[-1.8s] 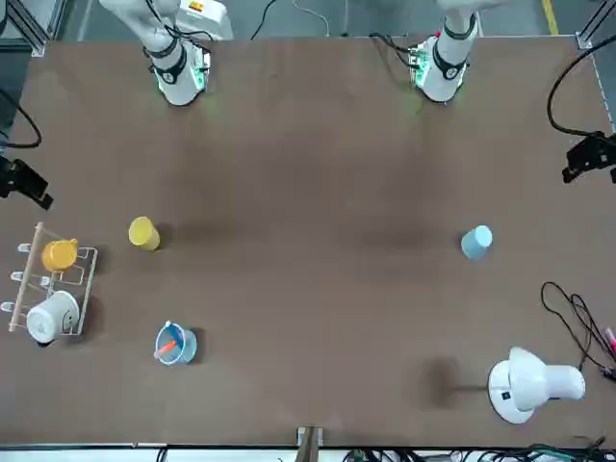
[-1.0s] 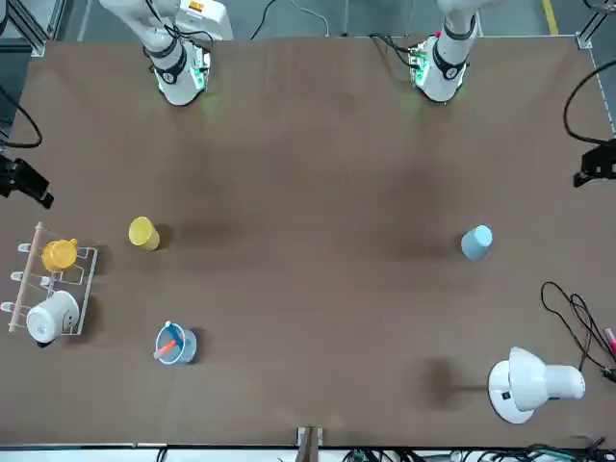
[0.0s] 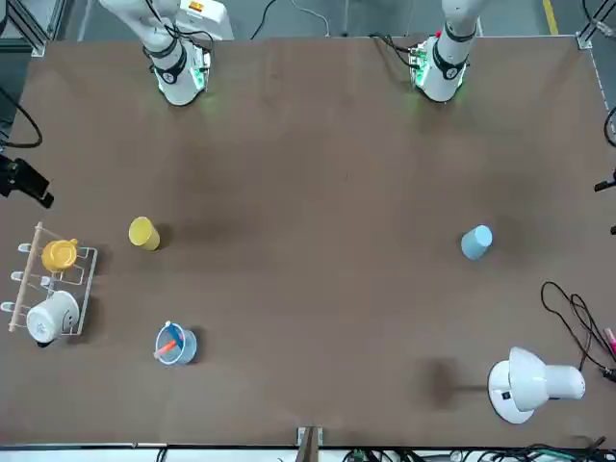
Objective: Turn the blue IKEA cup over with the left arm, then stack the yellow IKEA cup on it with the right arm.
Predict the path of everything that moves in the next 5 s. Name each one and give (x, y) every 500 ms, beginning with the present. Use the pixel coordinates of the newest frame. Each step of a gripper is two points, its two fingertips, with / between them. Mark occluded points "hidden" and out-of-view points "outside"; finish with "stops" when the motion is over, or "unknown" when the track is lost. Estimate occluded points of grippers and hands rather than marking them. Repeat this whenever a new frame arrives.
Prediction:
right gripper: (595, 190)/(611, 232) (566, 202)/(577, 243) (538, 214)/(544, 254) (513, 221)/(516, 259) (493, 222)/(495, 259) (476, 227)/(479, 265) (469, 231)/(471, 266) (466, 233)/(468, 264) (464, 234)/(466, 262) (468, 231)/(470, 260) (472, 227)/(475, 257)

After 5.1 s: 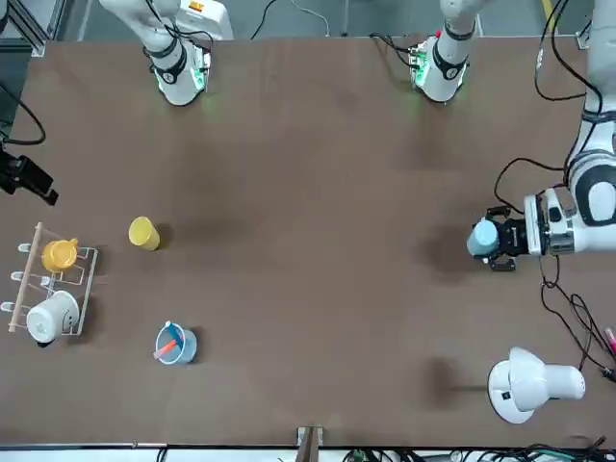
light blue cup: (482, 239) (467, 228) (452, 217) (419, 217) (362, 197) (347, 198) (332, 199) (321, 200) (316, 203) (310, 206) (309, 210)
left gripper: (58, 197)/(54, 205) (58, 198)/(54, 205) (58, 198)/(54, 205) (58, 198)/(54, 205) (58, 198)/(54, 205) (68, 215)/(64, 222) (78, 232)/(74, 239) (90, 239)/(87, 247) (107, 234)/(103, 242) (124, 229)/(120, 237) (133, 221)/(129, 229)
right gripper: (473, 226)/(475, 257) (460, 215)/(462, 249) (447, 204)/(449, 242) (416, 200)/(423, 243) (360, 189)/(364, 221) (349, 189)/(347, 220) (338, 189)/(330, 218) (329, 191)/(318, 218) (323, 194)/(312, 220) (318, 197)/(305, 222) (319, 199)/(303, 223)

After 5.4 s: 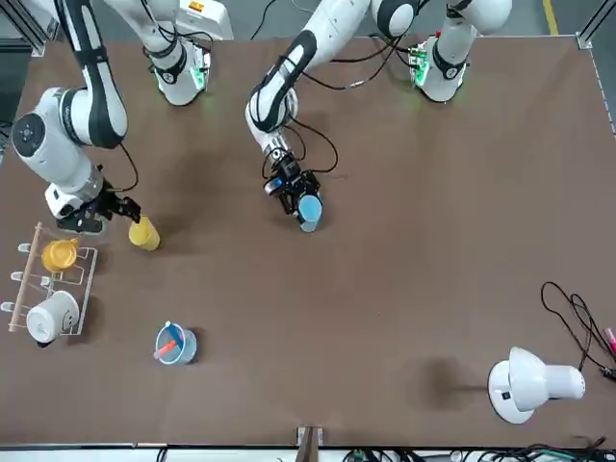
yellow cup: (144, 233) (144, 233) (144, 233) (144, 233) (144, 233) (144, 233) (141, 236) (139, 240) (169, 243) (198, 247) (233, 244)
left gripper: (141, 215)/(137, 223) (139, 216)/(136, 224) (138, 216)/(135, 225) (141, 219)/(138, 229) (145, 223)/(141, 233) (145, 227)/(141, 239) (141, 231)/(136, 240) (136, 235)/(131, 242) (166, 238)/(161, 245) (196, 242)/(191, 248) (230, 240)/(225, 246)
right gripper: (321, 200)/(301, 223) (323, 191)/(305, 212) (326, 182)/(308, 201) (363, 188)/(358, 212) (410, 196)/(423, 223) (466, 196)/(509, 216) (503, 179)/(549, 193) (540, 161)/(589, 169) (549, 166)/(599, 172) (559, 171)/(608, 175) (564, 174)/(614, 176)

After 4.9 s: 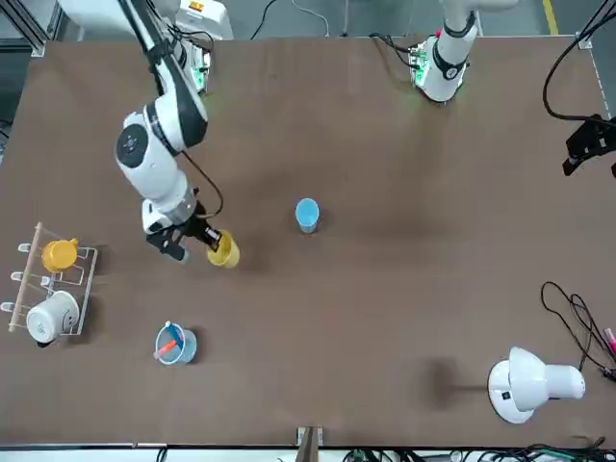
yellow cup: (222, 249) (269, 225) (286, 209) (295, 203) (299, 208) (302, 210) (305, 209) stops
left gripper: (219, 244)/(215, 251) (265, 221)/(260, 228) (284, 205)/(278, 212) (294, 200)/(288, 206) (297, 204)/(290, 210) (300, 205)/(293, 211) (303, 204)/(296, 210) (305, 204)/(298, 210) (308, 207)/(301, 213) (301, 219)/(295, 226) (278, 231)/(272, 239)
right gripper: (566, 175)/(614, 177) (558, 170)/(608, 174) (554, 169)/(603, 174) stops

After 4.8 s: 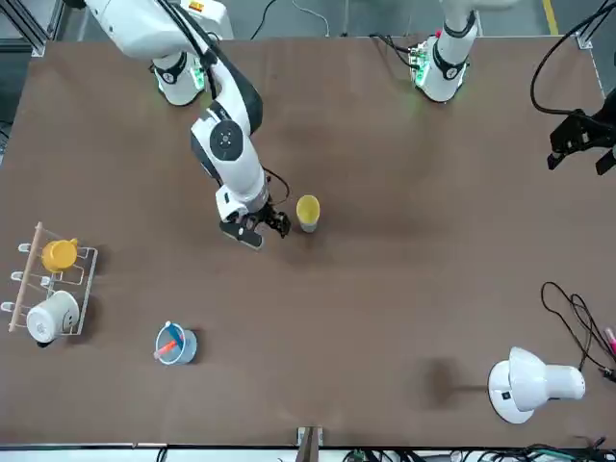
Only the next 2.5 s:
left gripper: (288, 230)/(283, 238) (247, 238)/(241, 247) (167, 248)/(162, 258) (95, 243)/(91, 253) (72, 227)/(67, 237) (48, 212)/(43, 220)

